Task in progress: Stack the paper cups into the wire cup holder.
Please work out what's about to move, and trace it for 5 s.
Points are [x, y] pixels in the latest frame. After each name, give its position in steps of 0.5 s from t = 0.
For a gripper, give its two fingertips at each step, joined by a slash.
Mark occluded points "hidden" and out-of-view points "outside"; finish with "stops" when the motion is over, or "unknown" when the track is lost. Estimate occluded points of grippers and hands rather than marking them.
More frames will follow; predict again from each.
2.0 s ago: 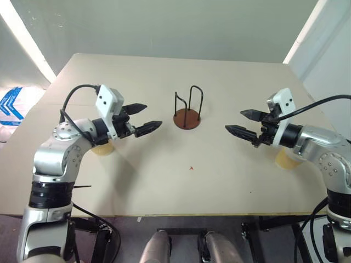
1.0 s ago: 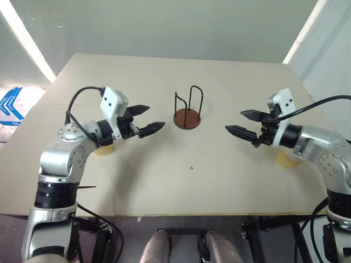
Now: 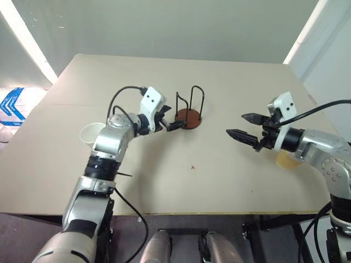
wire cup holder with wooden base: [189, 111] [190, 111] [191, 111] [194, 110] [200, 134] [201, 148] [199, 152] [198, 154] [196, 154] stops
yellow paper cup: hidden hidden hidden hidden [284, 119] [283, 119] [282, 118] [281, 117] [279, 116] [277, 115] [277, 114]
yellow paper cup: [295, 153] [296, 154] [297, 154] [299, 155] [302, 156] [302, 156] [302, 155] [301, 155] [299, 153] [297, 151] [297, 150]
left gripper: [171, 107]/[185, 123] [177, 107]/[191, 119] [190, 109]/[201, 118] [196, 110]/[199, 113] [199, 133]/[201, 135] [197, 145]/[199, 153] [189, 148]/[190, 165] [179, 145]/[181, 168] [173, 135]/[176, 157] [167, 124]/[172, 147] [166, 124]/[172, 146]
right gripper: [241, 116]/[226, 130] [242, 117]/[227, 131] [243, 117]/[228, 131] [245, 117]/[229, 131] [250, 129]/[239, 149] [253, 130]/[242, 152] [255, 127]/[243, 149] [260, 123]/[248, 143] [271, 115]/[262, 131] [282, 107]/[275, 120] [277, 110]/[272, 121]

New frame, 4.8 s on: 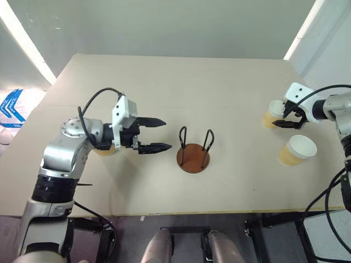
wire cup holder with wooden base: [194, 153] [193, 153] [193, 153] [191, 153] [190, 152] [189, 152] [189, 152] stops
yellow paper cup: [276, 114] [277, 114] [277, 114] [272, 101] [239, 96] [211, 109] [198, 129] [188, 146] stops
yellow paper cup: [98, 140] [98, 140] [98, 140] [96, 141] [93, 140] [93, 140] stops
yellow paper cup: [297, 151] [297, 150] [297, 150] [295, 149] [292, 147] [291, 146] [290, 146] stops
left gripper: [166, 124]/[172, 146] [166, 124]/[173, 147] [165, 114]/[173, 137] [158, 103]/[166, 126] [155, 97]/[160, 123] [153, 100]/[155, 129] [154, 104]/[156, 132] [154, 105]/[158, 133] [139, 108]/[145, 138] [112, 124]/[117, 152] [98, 131]/[102, 158]
right gripper: [279, 109]/[272, 123] [274, 112]/[272, 119] [271, 115]/[270, 119] [270, 103]/[266, 109] [240, 100]/[235, 108] [214, 110]/[211, 119] [203, 120]/[203, 132] [194, 119]/[196, 139] [228, 66]/[215, 88] [226, 95]/[220, 119] [225, 114]/[224, 146]

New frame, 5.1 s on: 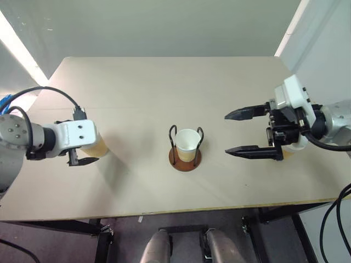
wire cup holder with wooden base: [186, 152] [186, 152] [186, 152] [187, 151] [188, 151] [189, 152] [192, 152] stops
yellow paper cup: [188, 145] [188, 145] [188, 145] [189, 145] [190, 145] [192, 146] [194, 146] [196, 146] stops
yellow paper cup: [90, 141] [91, 141] [92, 140] [128, 118] [165, 96] [184, 109] [189, 124] [197, 140] stops
yellow paper cup: [288, 145] [288, 145] [288, 145] [289, 146] [290, 146] [291, 147] [294, 148] [297, 149] [297, 148] [298, 148] [283, 132]
left gripper: [96, 131]/[99, 158] [83, 132]/[87, 158] [98, 143]/[99, 151] [134, 128]/[137, 132] [168, 109]/[171, 113] [183, 122]/[186, 125] [187, 134]/[189, 139] [203, 127]/[191, 145] [216, 86]/[206, 117] [182, 79]/[186, 105] [174, 91]/[178, 117]
right gripper: [224, 118]/[225, 151] [225, 116]/[226, 150] [224, 118]/[225, 150] [230, 116]/[231, 149] [243, 112]/[240, 149] [247, 113]/[239, 149] [249, 113]/[238, 148] [253, 117]/[241, 151] [291, 112]/[268, 133] [303, 140]/[288, 162] [287, 129]/[275, 146]

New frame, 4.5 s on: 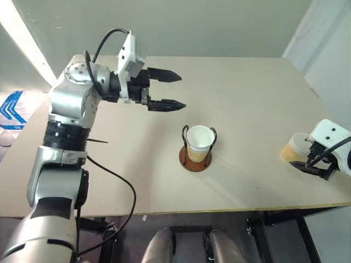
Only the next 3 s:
yellow paper cup: [298, 148] [283, 132] [267, 116] [237, 107] [217, 117] [201, 126] [197, 136]
left gripper: [182, 79]/[186, 105] [174, 91]/[178, 117] [167, 102]/[170, 129] [161, 111]/[165, 138] stops
right gripper: [303, 140]/[288, 162] [287, 129]/[275, 146] [271, 118]/[261, 130] [240, 114]/[235, 122] [220, 123]/[216, 130] [203, 130]/[203, 139] [196, 129]/[200, 145]

